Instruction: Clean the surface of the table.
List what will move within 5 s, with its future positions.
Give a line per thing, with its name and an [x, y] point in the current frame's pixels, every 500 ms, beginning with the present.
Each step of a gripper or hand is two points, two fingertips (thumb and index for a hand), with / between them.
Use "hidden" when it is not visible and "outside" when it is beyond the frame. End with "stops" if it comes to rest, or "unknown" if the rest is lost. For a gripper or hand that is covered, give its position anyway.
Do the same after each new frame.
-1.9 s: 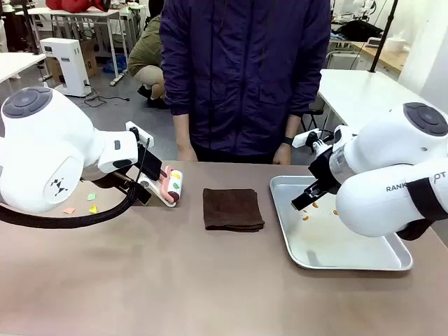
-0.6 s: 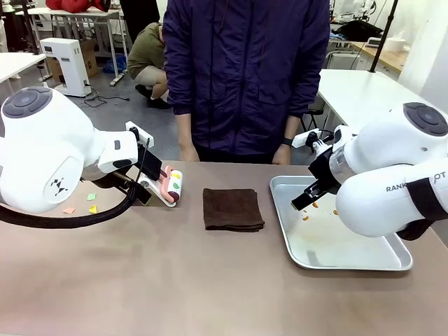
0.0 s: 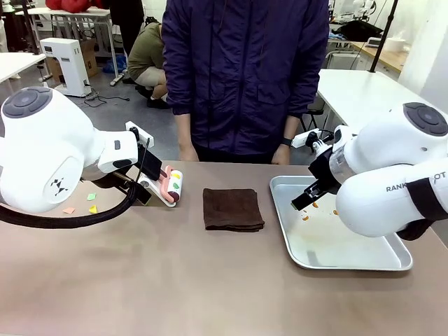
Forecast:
robot's left gripper: [146, 202]/[122, 186] [150, 217]/[123, 207] [123, 172]/[98, 182] outside outside outside [19, 126]/[4, 153] [118, 126]/[94, 141] [148, 142]/[123, 151] [148, 150]/[123, 157] [150, 151]/[124, 158]
robot's right gripper: [316, 189]/[293, 205] [321, 208]/[298, 220] [359, 203]/[343, 191] [443, 195]/[438, 165] outside outside [442, 167]/[431, 143] [335, 151]/[310, 140] [271, 184]/[243, 179] [263, 204]/[235, 202] [263, 202]/[235, 199]

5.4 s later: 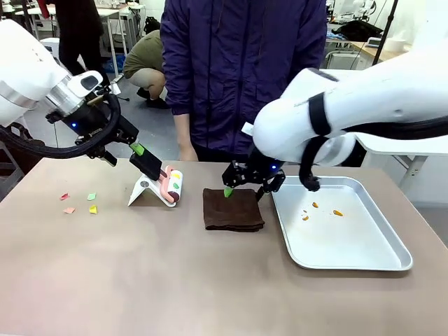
pink lint roller with black handle: [160, 176] [160, 176] [160, 176] [160, 176] [160, 176] [160, 176] [160, 176] [161, 175] [163, 174] [164, 169] [167, 153]
brown cloth: [232, 210] [232, 210] [232, 210] [232, 210] [232, 210] [232, 210] [232, 210] [232, 210] [232, 210] [229, 211] [234, 198]
robot's left gripper: [142, 154]/[118, 164] [151, 151]/[130, 165] [154, 155]/[135, 170] [158, 156]/[139, 171] [158, 157]/[138, 171] [157, 154]/[136, 168] [154, 163]/[147, 167] [151, 164]/[150, 165] [153, 163]/[149, 166] [153, 161]/[149, 164] [155, 145]/[151, 150]
robot's right gripper: [256, 200]/[227, 195] [252, 205]/[223, 201] [260, 207]/[231, 207] [262, 209]/[233, 209] [259, 204]/[230, 202] [258, 204]/[230, 202] [254, 206]/[234, 204] [250, 207]/[237, 206] [244, 206]/[242, 206] [243, 206]/[240, 206] [238, 189]/[236, 188]

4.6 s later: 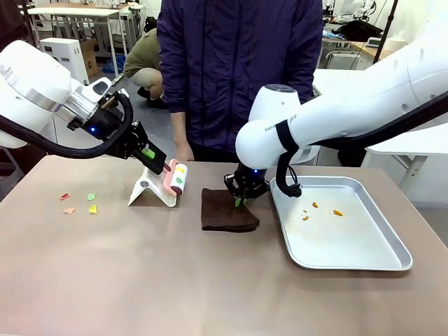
pink lint roller with black handle: [165, 168] [167, 150] [118, 142] [34, 147] hidden hidden hidden hidden hidden hidden [0, 178]
brown cloth: [228, 211] [236, 195] [248, 176] [325, 176] [379, 185] [397, 187] stops
hand on the left: [193, 162]/[188, 170] [192, 162]/[187, 170] [192, 162]/[187, 170] [191, 161]/[187, 169] [191, 160]/[186, 168] [191, 160]/[186, 168] [190, 159]/[185, 167] [168, 147]/[160, 155] [126, 126]/[112, 133] [124, 135]/[106, 142] [124, 139]/[104, 146]
robot's left gripper: [154, 158]/[149, 162] [154, 141]/[150, 147] [92, 126]/[91, 133] outside outside outside outside outside outside outside outside
robot's right gripper: [241, 205]/[238, 205] [237, 182]/[234, 181] [251, 160]/[251, 157] [330, 160]/[331, 157] [392, 170]/[393, 167] [414, 172]/[415, 169] [412, 175]/[413, 172] stops

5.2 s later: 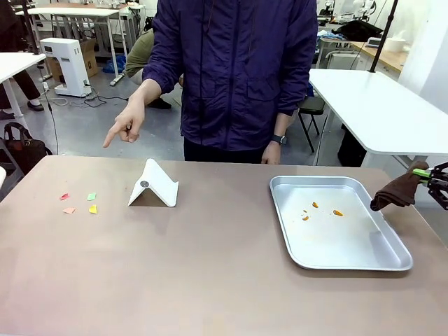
pink lint roller with black handle: [0, 178] [0, 190] [9, 193] [18, 196] [27, 200] [49, 196] [70, 193] [86, 189] [66, 181] [19, 183] [0, 184]
red paper scrap: [64, 197] [64, 197] [64, 197] [64, 197] [64, 197] [78, 188] [90, 181] hidden hidden hidden hidden
peach paper scrap: [69, 210] [69, 210] [69, 210] [69, 210] [69, 210] [78, 203] [85, 197] hidden hidden [6, 190] hidden
green paper scrap: [92, 197] [92, 197] [92, 197] [92, 197] [92, 197] hidden hidden [104, 183] [98, 171] hidden hidden
hand on the left: [124, 140]/[104, 147] [125, 141]/[106, 148] [129, 142]/[114, 150] [133, 143]/[121, 152] [137, 144]/[129, 154] [156, 154]/[149, 162] [172, 163]/[166, 170] [176, 169]/[171, 178] [178, 161]/[174, 171] [206, 163]/[202, 173] [211, 164]/[206, 173]
hand on the right: [262, 162]/[267, 171] [262, 162]/[267, 171] [259, 162]/[264, 171] [255, 162]/[260, 171] [252, 162]/[257, 171] [253, 162]/[258, 170] [256, 162]/[260, 171] [265, 166]/[270, 174] [266, 165]/[270, 174] [282, 167]/[286, 176] [283, 168]/[288, 176]
robot's left gripper: outside outside outside outside outside [28, 193]/[26, 199] [54, 191]/[51, 197] [70, 188]/[68, 193] [41, 180]/[40, 186] outside outside

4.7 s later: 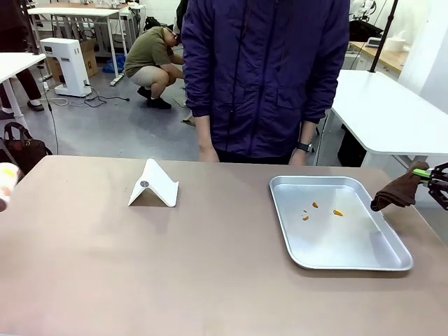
brown cloth: [400, 188] [400, 188] [400, 188] [398, 188] [390, 185] [365, 176] [356, 191] [346, 203] [332, 208] [325, 212] [323, 214]
hand on the left: [218, 164]/[213, 174] [206, 164]/[201, 173] [194, 164]/[189, 173] [189, 163]/[184, 173] [189, 162]/[184, 172] [191, 163]/[187, 173] [193, 163]/[188, 173] stops
hand on the right: [288, 168]/[293, 176] [280, 168]/[284, 176] [271, 167]/[276, 176] [267, 167]/[272, 175] [267, 167]/[271, 175] [269, 167]/[273, 175] stops
robot's right gripper: [412, 175]/[413, 173] [412, 175]/[413, 173] [412, 175]/[413, 173] [412, 175]/[413, 173] [402, 173]/[402, 170] [369, 160]/[368, 158] [364, 182]/[362, 181] [338, 206]/[336, 205] [323, 209]/[321, 208] [304, 212]/[302, 211] [310, 218]/[308, 217]

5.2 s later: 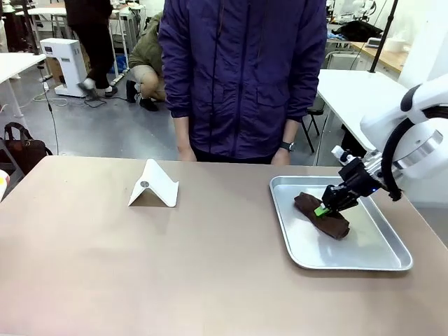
pink lint roller with black handle: [0, 185] [0, 185] [0, 185] [0, 185] [0, 185] [0, 185] [0, 185] [0, 185] [0, 182] [30, 169] [106, 146]
brown cloth: [322, 216] [335, 206] [334, 200] [341, 181] [352, 169] [358, 169] [364, 168] [366, 168] [361, 165] [325, 157] [255, 150]
robot's left gripper: outside outside outside outside outside outside outside outside outside outside [80, 134]/[77, 142]
robot's right gripper: [318, 215]/[316, 214] [332, 205]/[330, 204] [330, 194]/[329, 192] [337, 170]/[337, 167] [371, 149]/[372, 146] [374, 153]/[375, 150] [375, 152]/[375, 148] [375, 152]/[375, 149] [374, 152]/[375, 149] [339, 128]/[339, 125] [260, 134]/[259, 131]

